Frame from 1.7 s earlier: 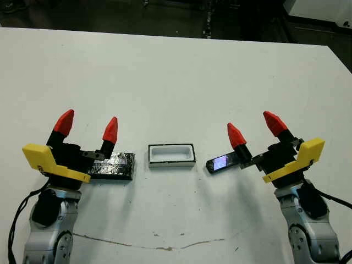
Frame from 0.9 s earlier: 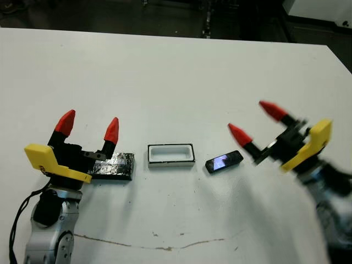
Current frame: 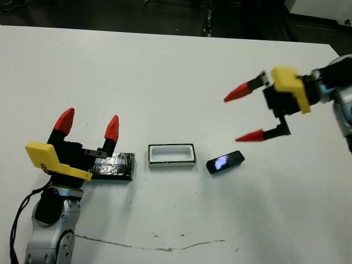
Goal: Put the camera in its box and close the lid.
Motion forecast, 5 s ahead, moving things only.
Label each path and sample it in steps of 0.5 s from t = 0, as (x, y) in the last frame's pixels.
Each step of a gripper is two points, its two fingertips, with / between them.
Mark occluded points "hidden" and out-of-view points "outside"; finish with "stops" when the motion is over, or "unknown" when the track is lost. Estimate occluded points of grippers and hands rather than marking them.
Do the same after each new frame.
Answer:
small black camera: (225, 162) (225, 162) (225, 162) (225, 162) (225, 162) (225, 162) (225, 162) (225, 160) (222, 158) (206, 150) (189, 141)
right gripper: (235, 140)/(224, 101) (235, 152)/(221, 115) (235, 164)/(218, 130) (233, 172)/(216, 138) (229, 176)/(213, 142) (224, 180)/(210, 146) (221, 178)/(210, 149) (220, 172)/(212, 152) (215, 165)/(210, 153) (198, 156)/(195, 143) (180, 147)/(180, 133)

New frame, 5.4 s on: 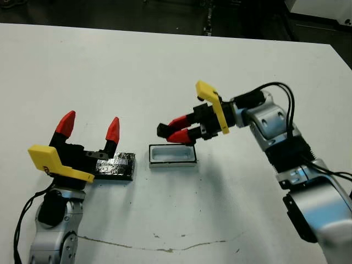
small black camera: (176, 135) (175, 140) (174, 146) (173, 151) (172, 152) stops
right gripper: (167, 139)/(168, 125) (166, 145)/(167, 132) (166, 152)/(166, 138) (165, 158)/(164, 144) (173, 161)/(170, 142) (180, 160)/(175, 135) (191, 146)/(190, 113) (218, 124)/(232, 100) (236, 129)/(248, 120) (247, 129)/(252, 128) (251, 130)/(253, 129)

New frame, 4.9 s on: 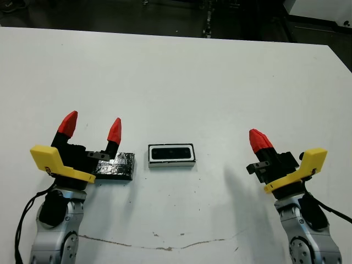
left gripper: (76, 111)/(119, 118) (83, 111)/(123, 127) (93, 109)/(113, 145) (106, 131)/(95, 177) (119, 137)/(102, 181) (122, 144)/(108, 187) (125, 152)/(113, 192) (127, 151)/(115, 192) (128, 147)/(116, 190) (127, 145)/(115, 188) (123, 147)/(114, 186)

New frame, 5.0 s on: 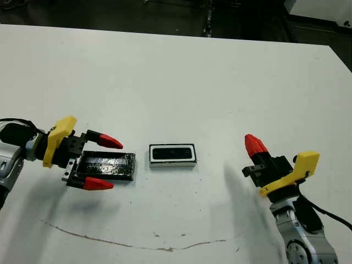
glossy black box lid: (107, 166) (107, 166) (107, 166) (109, 166) (111, 165) (120, 150) (135, 143) (150, 146) (155, 147) (161, 147) (164, 149)
left gripper: (123, 147)/(114, 186) (121, 145)/(114, 183) (121, 147)/(117, 183) (118, 151)/(118, 179) (117, 152)/(120, 177) (122, 138)/(130, 160) (134, 131)/(145, 152) (150, 134)/(158, 156) (155, 135)/(163, 158) (162, 135)/(169, 158) (166, 137)/(172, 161)

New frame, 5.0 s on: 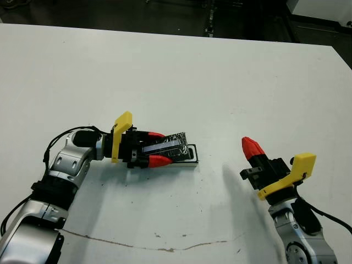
glossy black box lid: (164, 149) (172, 149) (175, 149) (175, 151) (176, 152) (177, 153) (176, 154) (174, 154) stops
left gripper: (166, 137)/(172, 161) (171, 137)/(181, 160) (175, 137)/(185, 160) (176, 138)/(184, 162) (178, 139)/(184, 163) (180, 140)/(184, 166) (180, 137)/(183, 167) (174, 134)/(177, 169) (147, 141)/(150, 175) (120, 131)/(129, 161) (118, 111)/(136, 129)

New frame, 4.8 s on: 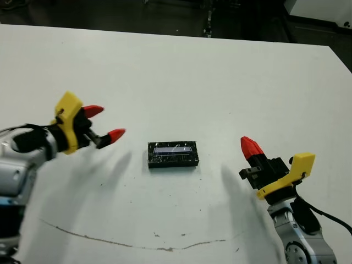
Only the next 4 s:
left gripper: (103, 109)/(125, 130) (139, 114)/(152, 127) (172, 126)/(175, 129) (179, 134)/(181, 136) (184, 141)/(186, 143) (173, 125)/(175, 127) (157, 108)/(159, 110) (128, 110)/(131, 112) (100, 113)/(103, 114)
right gripper: (241, 138)/(245, 137) (241, 138)/(245, 137) (243, 139)/(246, 138) (243, 139)/(246, 137) (243, 138)/(246, 137) (243, 139)/(246, 138) (244, 137)/(247, 136) (252, 128)/(255, 127) (260, 118)/(263, 117)

